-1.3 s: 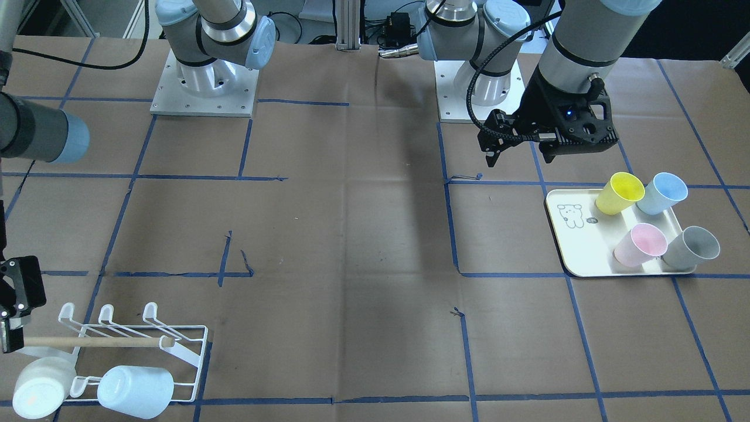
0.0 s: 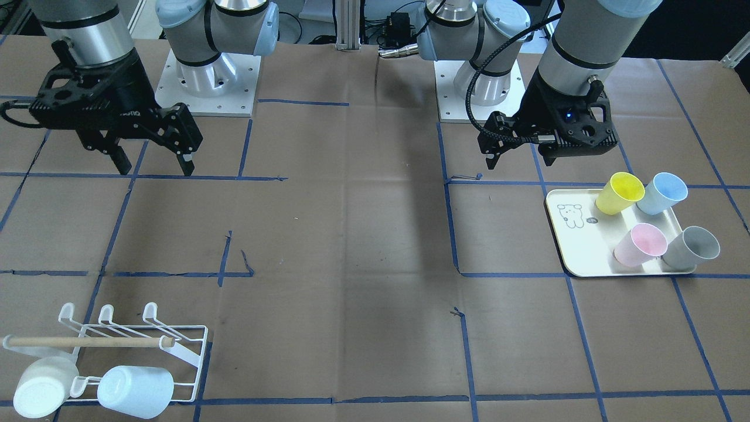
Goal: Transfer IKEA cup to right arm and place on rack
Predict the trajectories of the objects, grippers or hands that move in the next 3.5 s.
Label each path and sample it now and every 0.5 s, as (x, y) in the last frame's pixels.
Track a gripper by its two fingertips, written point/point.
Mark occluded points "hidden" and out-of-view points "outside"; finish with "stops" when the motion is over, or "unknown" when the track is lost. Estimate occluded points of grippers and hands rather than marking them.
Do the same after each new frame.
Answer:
robot's right gripper: (190, 172)/(133, 171) (213, 130)/(157, 128) (217, 121)/(161, 119) stops

